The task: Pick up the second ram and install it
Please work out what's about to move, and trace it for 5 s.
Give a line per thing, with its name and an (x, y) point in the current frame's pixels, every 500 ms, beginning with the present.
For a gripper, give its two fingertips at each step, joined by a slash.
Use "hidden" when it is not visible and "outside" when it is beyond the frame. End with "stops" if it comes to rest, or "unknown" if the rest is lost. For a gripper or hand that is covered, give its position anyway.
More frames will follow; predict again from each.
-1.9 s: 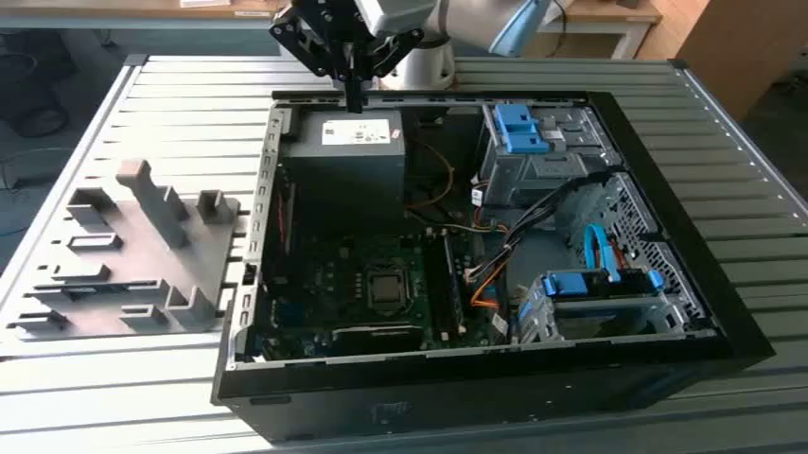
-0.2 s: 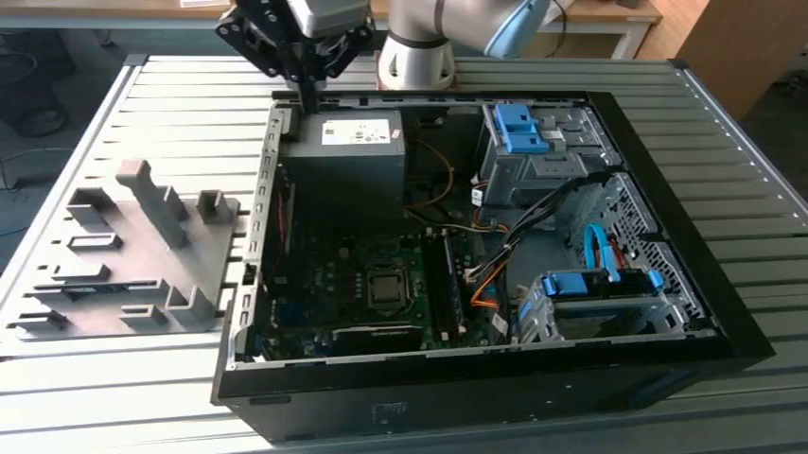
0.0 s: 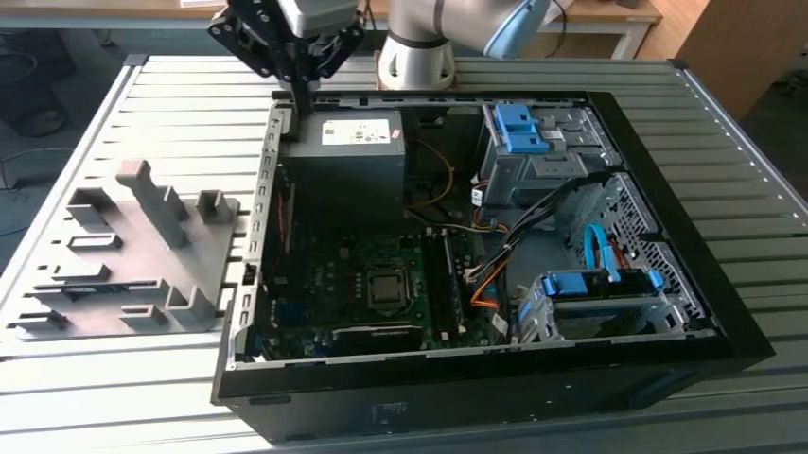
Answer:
gripper: (306, 111)/(306, 111) (293, 112)/(293, 112) (283, 112)/(283, 112) (269, 113)/(269, 113) (257, 114)/(257, 114) (249, 115)/(248, 115) (240, 115)/(240, 115) (230, 116)/(230, 116) (219, 117)/(219, 117) (203, 119)/(203, 119) (187, 121)/(187, 121)

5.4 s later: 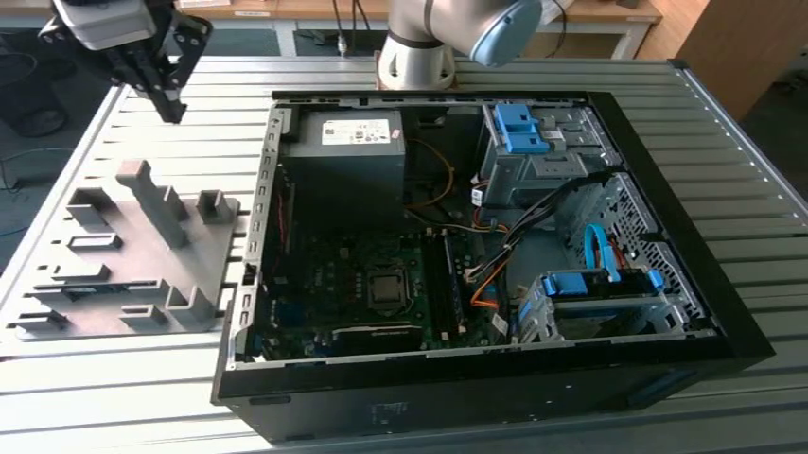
gripper: (174, 123)/(174, 123) (159, 125)/(158, 125) (144, 127)/(144, 127) (133, 129)/(132, 129) (123, 130)/(123, 130) (112, 131)/(112, 131) (103, 133)/(103, 133) (93, 134)/(93, 134) (85, 136)/(85, 136) (77, 138)/(77, 138) (71, 141)/(71, 141)

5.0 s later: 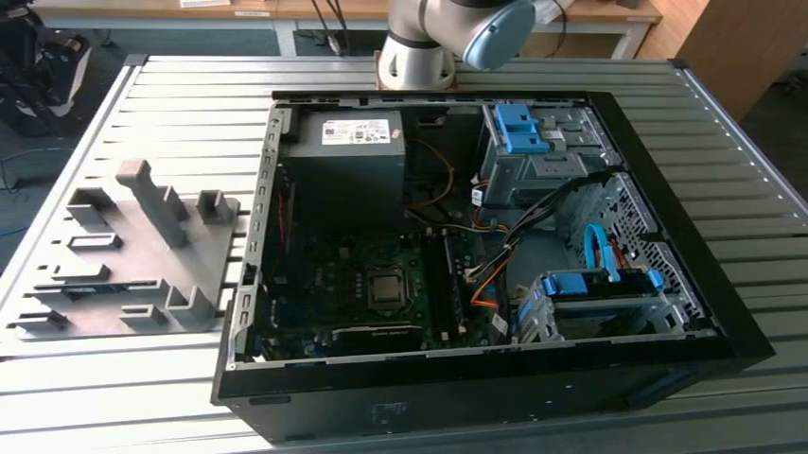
gripper: (71, 141)/(71, 141) (63, 144)/(63, 144) (55, 146)/(55, 146) (46, 149)/(46, 149) (38, 152)/(38, 152) (30, 155)/(30, 155) (28, 160)/(28, 160) (29, 167)/(28, 167) (29, 174)/(29, 174) stops

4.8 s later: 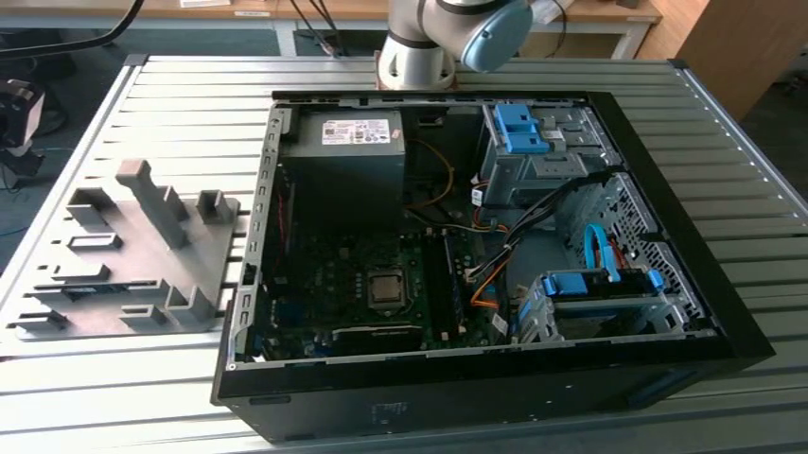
gripper: (33, 178)/(33, 178) (33, 179)/(33, 179) (33, 183)/(33, 183) (36, 191)/(36, 191) (37, 196)/(37, 196) (39, 201)/(38, 201) (41, 204)/(41, 204) (44, 209)/(44, 209) (49, 214)/(48, 214) (55, 219)/(54, 219) (60, 226)/(60, 226)

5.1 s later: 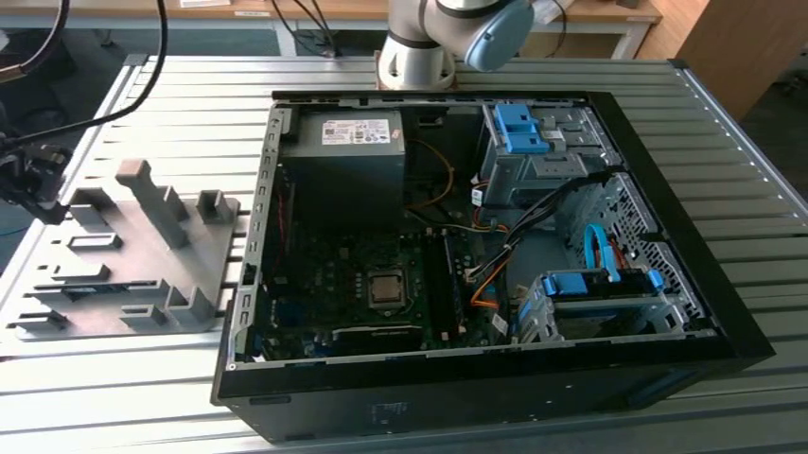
gripper: (61, 227)/(60, 227) (65, 232)/(65, 232) (74, 236)/(73, 236) (76, 240)/(75, 240) (77, 244)/(76, 244) (77, 249)/(77, 249) (78, 253)/(77, 253) (78, 256)/(78, 256) (78, 260)/(78, 260) stops

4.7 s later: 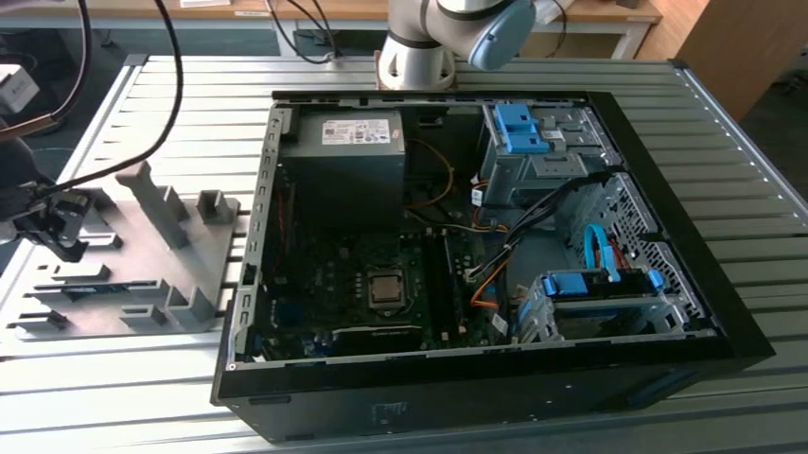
gripper: (80, 264)/(79, 264) (83, 267)/(82, 267) (87, 272)/(87, 272) (92, 276)/(91, 276) stops

